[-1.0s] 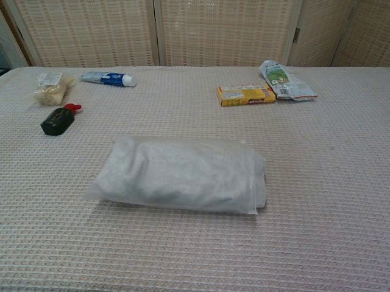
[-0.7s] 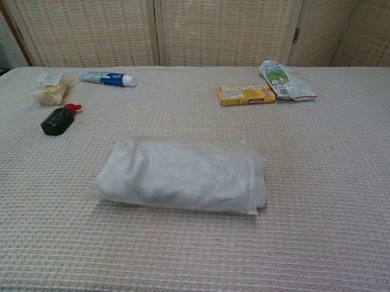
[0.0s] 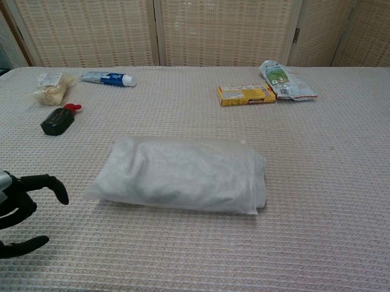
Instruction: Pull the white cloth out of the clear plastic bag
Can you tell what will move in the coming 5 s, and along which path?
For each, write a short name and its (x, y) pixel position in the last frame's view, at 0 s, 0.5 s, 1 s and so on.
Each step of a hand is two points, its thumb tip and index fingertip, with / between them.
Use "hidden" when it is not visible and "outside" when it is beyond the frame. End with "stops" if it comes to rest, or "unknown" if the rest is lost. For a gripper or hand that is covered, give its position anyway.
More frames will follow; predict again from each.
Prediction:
clear plastic bag: (179, 175) (179, 175) (180, 175) (181, 175) (181, 176) (183, 175) (183, 175) (182, 173) (180, 173) (176, 172) (148, 165)
white cloth: (185, 175) (185, 175) (185, 175) (187, 175) (186, 176) (187, 175) (187, 175) (185, 173) (184, 173) (186, 173) (232, 169)
left robot hand: (48, 238)/(66, 203) (82, 207)/(93, 182) (101, 198)/(106, 182) (107, 198)/(105, 194) (107, 202)/(104, 198) (108, 202)/(105, 198) (108, 201)/(105, 197) (107, 197)/(103, 193) (107, 196)/(102, 192) (94, 184)/(91, 180) (66, 167)/(63, 162)
right robot hand: outside outside outside outside outside (294, 169)/(285, 147) (277, 169)/(267, 145) (254, 172)/(247, 149) (253, 162)/(252, 157) (267, 154)/(268, 148) (320, 128)/(321, 123)

